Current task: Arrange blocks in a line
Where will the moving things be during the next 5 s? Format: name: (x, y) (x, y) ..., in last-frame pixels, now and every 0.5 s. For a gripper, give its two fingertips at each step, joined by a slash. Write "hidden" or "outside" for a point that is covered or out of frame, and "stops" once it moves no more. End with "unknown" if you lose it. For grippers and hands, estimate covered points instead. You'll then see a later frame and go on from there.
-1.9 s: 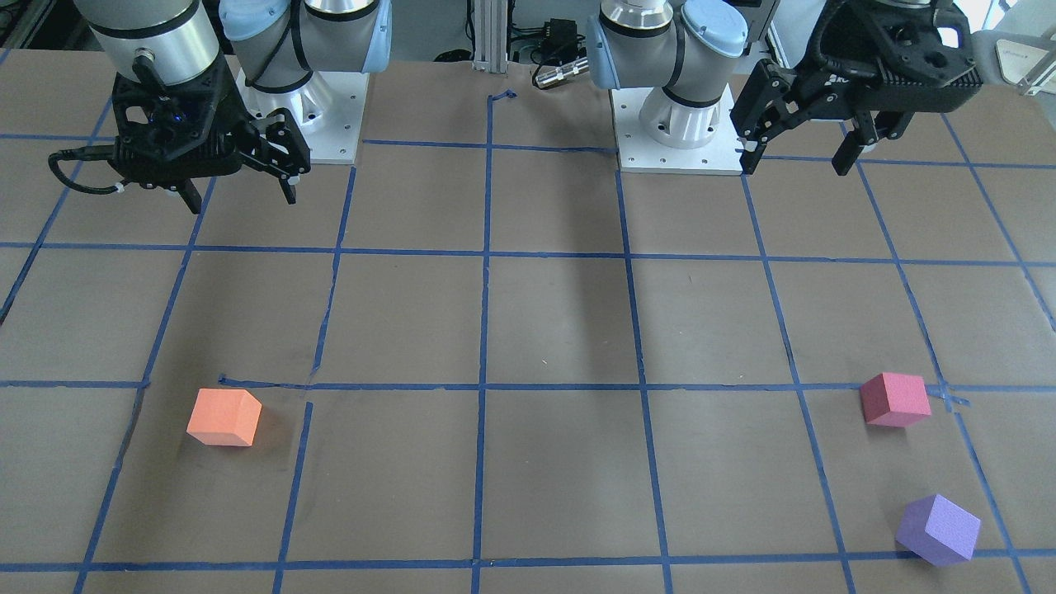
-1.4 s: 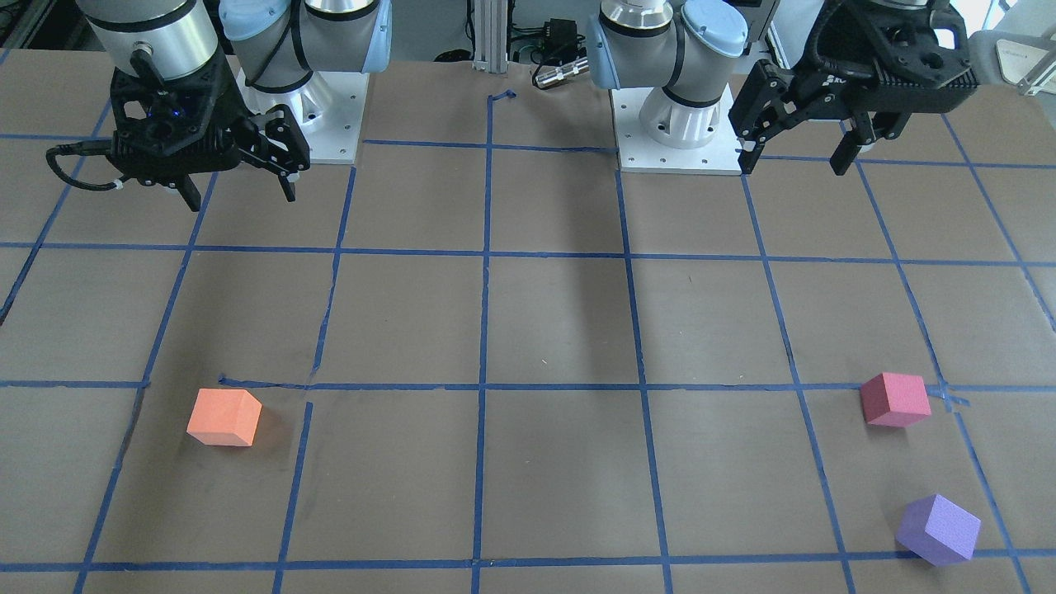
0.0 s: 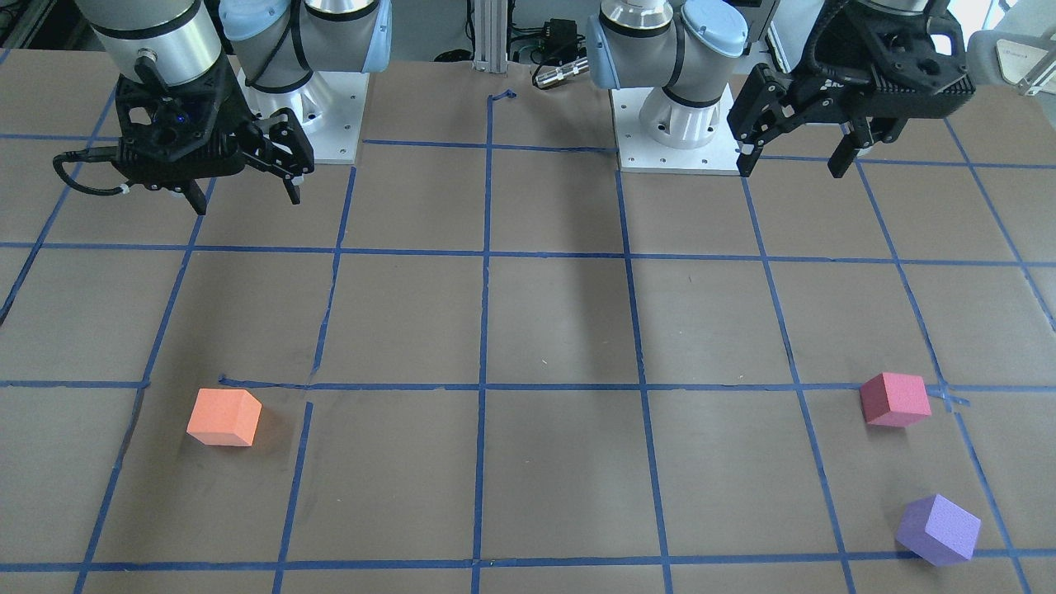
robot's right gripper: (294, 200)/(207, 209) (294, 203)/(207, 208) (287, 213)/(201, 216) (243, 258)/(158, 256) (228, 333)/(146, 333) (226, 400)/(150, 402) (237, 409)/(168, 410) (246, 412)/(179, 413) (253, 415)/(189, 417) (246, 424)/(203, 424) (260, 436)/(216, 435)

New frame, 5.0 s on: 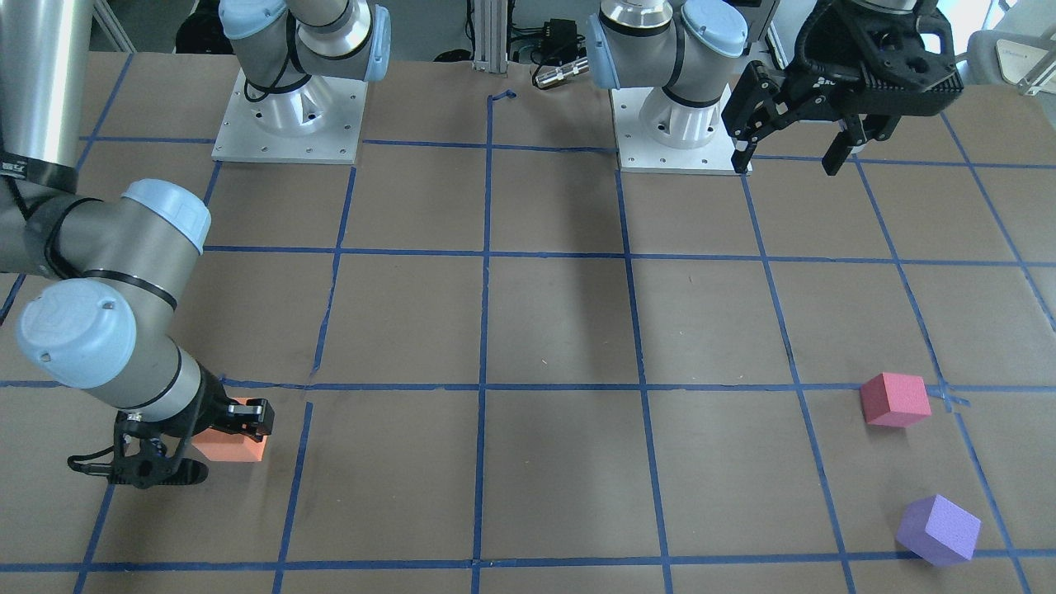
orange block: (231, 432) (347, 449) (463, 466) (501, 463) (525, 457) stops
robot's right gripper: (261, 436)/(217, 435) (380, 447)/(334, 445) (490, 467)/(446, 466) (532, 465)/(490, 462) (546, 459)/(505, 456) (559, 454)/(495, 450) (508, 420)/(434, 412) (353, 335)/(264, 332) (263, 255)/(172, 253) (273, 244)/(187, 242) (280, 229)/(194, 227)

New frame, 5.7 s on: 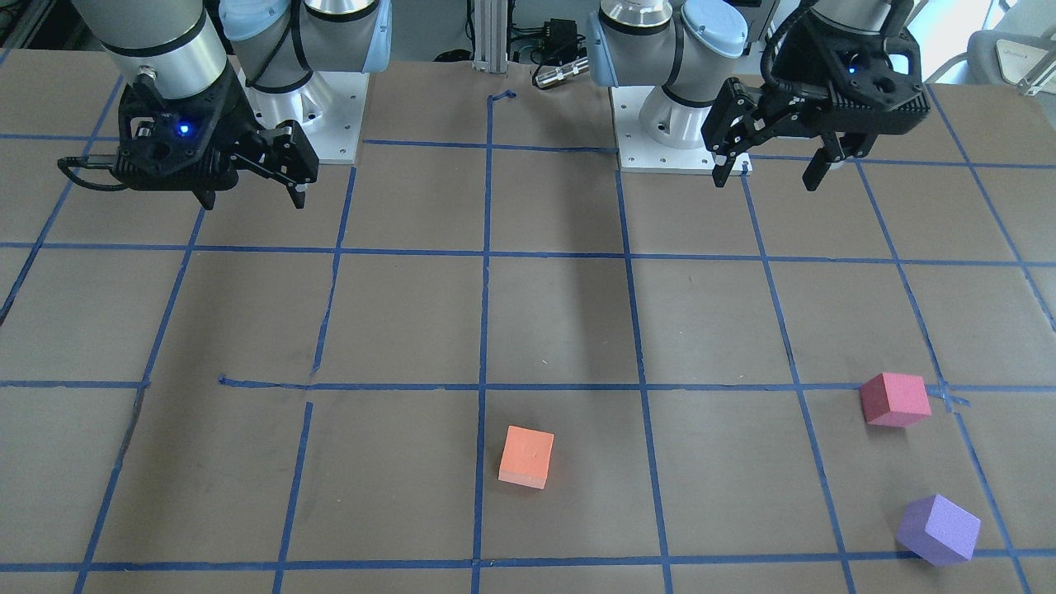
robot's left gripper: (803, 186)/(720, 183) (821, 193)/(736, 191) (796, 272)/(718, 272) (630, 389)/(558, 390) (544, 435)/(478, 434) (534, 446)/(469, 440) (546, 450)/(482, 441) (563, 455)/(498, 447) stops

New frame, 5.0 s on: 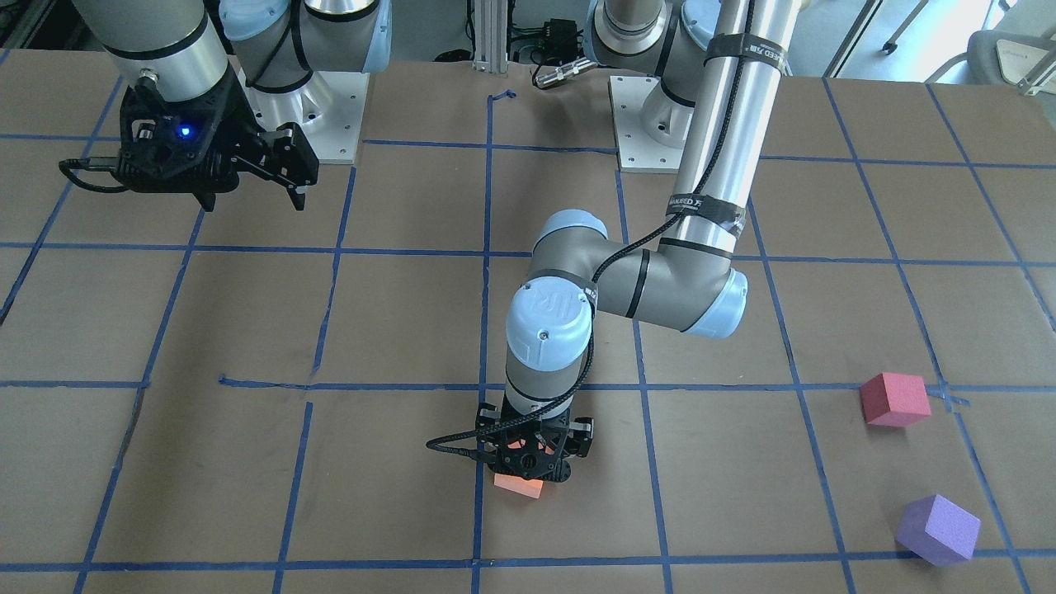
orange block: (523, 465) (641, 474) (760, 484) (858, 487) (910, 477) (939, 467) (935, 458) (930, 452) (924, 447) (917, 443) (911, 441)
robot's left gripper: (560, 460)/(499, 452) (565, 468)/(526, 462) (728, 480)/(688, 479) (897, 474)/(855, 471) (946, 468)/(907, 463) (963, 456)/(925, 453) (940, 447)/(904, 445) (945, 438)/(910, 437) (932, 436)/(899, 436) (945, 433)/(891, 431) (970, 392)/(901, 387)

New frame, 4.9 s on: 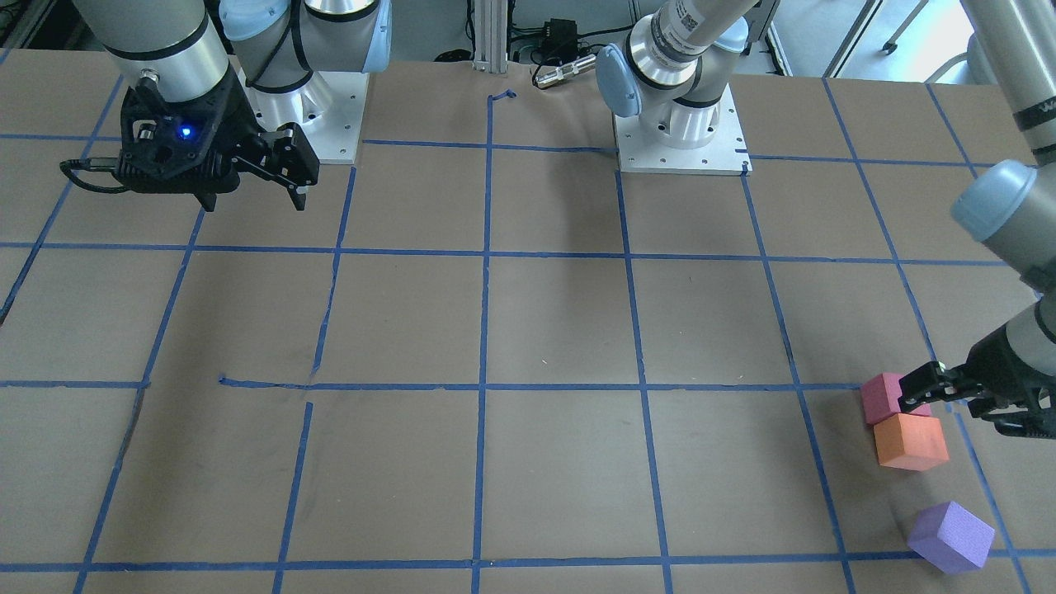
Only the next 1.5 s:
robot's left gripper: (967, 412)/(902, 408) (926, 318)/(844, 311) (762, 209)/(679, 208) (740, 194)/(656, 195)

